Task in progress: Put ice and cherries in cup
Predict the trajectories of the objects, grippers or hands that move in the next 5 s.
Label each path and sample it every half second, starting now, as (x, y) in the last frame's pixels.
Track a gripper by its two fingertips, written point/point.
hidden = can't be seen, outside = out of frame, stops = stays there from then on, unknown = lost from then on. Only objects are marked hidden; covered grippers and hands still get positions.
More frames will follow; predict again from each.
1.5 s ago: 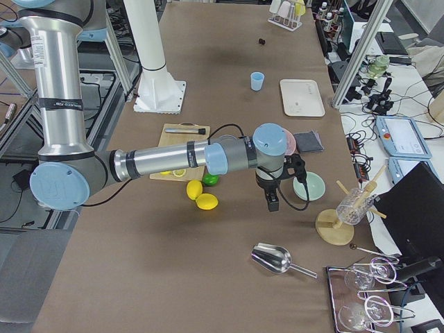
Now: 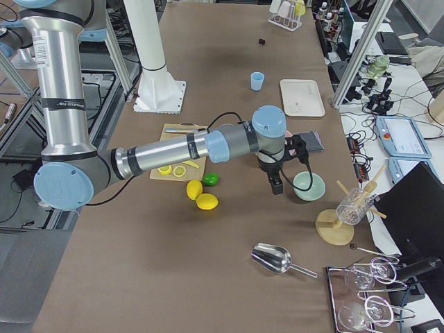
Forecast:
robot's right gripper: (268, 170)/(275, 192) (279, 129)/(286, 147) (277, 105)/(287, 118) (279, 111)/(292, 122) (275, 121)/(289, 131) (270, 129)/(284, 138) (268, 132)/(282, 141) (269, 133)/(282, 143) (269, 135)/(281, 143) (271, 135)/(280, 142) (272, 137)/(278, 141)

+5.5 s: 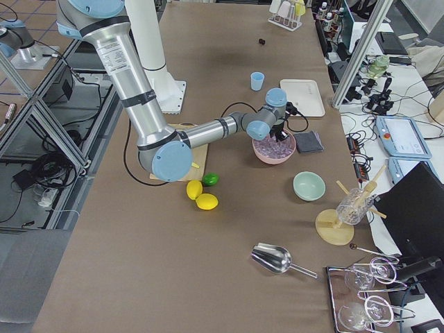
clear ice cube: (279, 141) (278, 140) (281, 132) (283, 118) (272, 95) (262, 72) (258, 68) hidden hidden hidden hidden
robot's right gripper: (272, 137)/(277, 140) (272, 137)/(277, 140) (275, 134)/(280, 138) (280, 112)/(284, 116) (271, 76)/(274, 80) (259, 63)/(261, 66) (256, 66)/(258, 69) (256, 69)/(258, 72) (256, 68)/(260, 74) (271, 66)/(276, 74) (284, 97)/(286, 108)

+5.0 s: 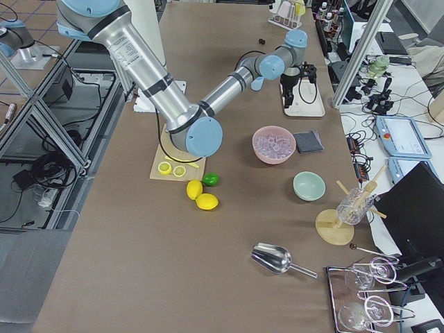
clear ice cube: (277, 148) (277, 148) (277, 148) hidden hidden hidden (277, 148) (277, 148) (277, 148) (282, 139) (282, 125)
robot's right gripper: (284, 96)/(286, 107) (278, 123)/(280, 138) (272, 130)/(274, 144) (275, 138)/(277, 152) (276, 139)/(278, 153) (276, 140)/(278, 150) (277, 139)/(279, 149) (276, 141)/(278, 151) (276, 145)/(277, 149) (280, 141)/(281, 145) (283, 120)/(284, 124)

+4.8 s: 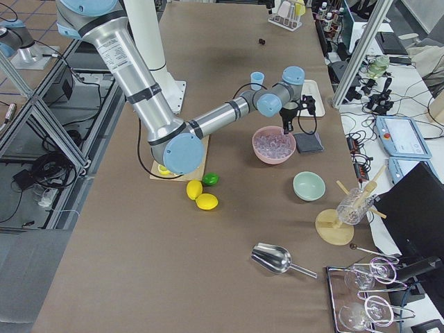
clear ice cube: (285, 133) (275, 109) (265, 85) hidden hidden hidden hidden hidden hidden hidden hidden
robot's right gripper: (285, 129)/(285, 133) (274, 97)/(275, 100) (262, 72)/(262, 74) (261, 73)/(261, 75) (258, 72)/(259, 76) (269, 81)/(272, 93) (274, 121)/(281, 133) (268, 138)/(276, 150) (264, 142)/(273, 152) (264, 145)/(272, 152) (265, 147)/(272, 153)

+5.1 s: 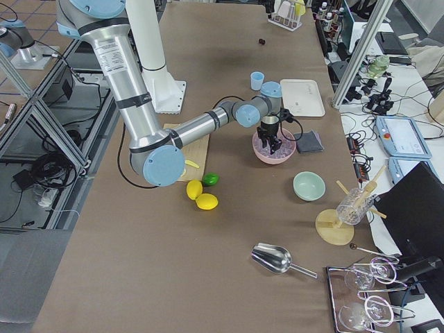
clear ice cube: (267, 152) (267, 152) (267, 152) (267, 151) (268, 149) (267, 127) (261, 91) (249, 67) (253, 68) (257, 69) (259, 74)
robot's right gripper: (265, 147)/(272, 153) (264, 148)/(272, 154) (264, 149)/(271, 155) (265, 150)/(271, 154) (267, 150)/(271, 153) (272, 131)/(275, 134) (260, 85)/(262, 88) (250, 65)/(251, 68) (254, 65)/(254, 68) (260, 66)/(260, 69) (261, 72)/(261, 75)

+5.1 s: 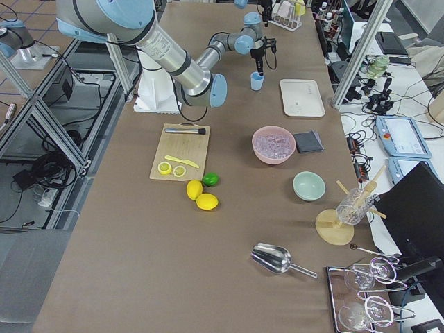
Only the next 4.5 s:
dark red cherries: hidden hidden hidden (262, 42) (262, 42) (263, 43) (264, 42) (267, 39) (269, 39) (271, 41)
robot's left gripper: (270, 20)/(266, 27) (269, 22)/(265, 28) (268, 26)/(264, 32) (269, 32)/(265, 39) (266, 37)/(262, 44) (264, 40)/(261, 46) (263, 42)/(262, 44) (266, 40)/(265, 42) (271, 37)/(270, 39) (269, 45)/(269, 46)
robot's right gripper: (261, 72)/(262, 75) (261, 72)/(261, 76) (265, 67)/(266, 79) (273, 95)/(278, 109) (267, 137)/(277, 155) (257, 157)/(268, 175) (256, 159)/(267, 178) (247, 170)/(258, 189) (243, 177)/(254, 198) (244, 180)/(254, 201)

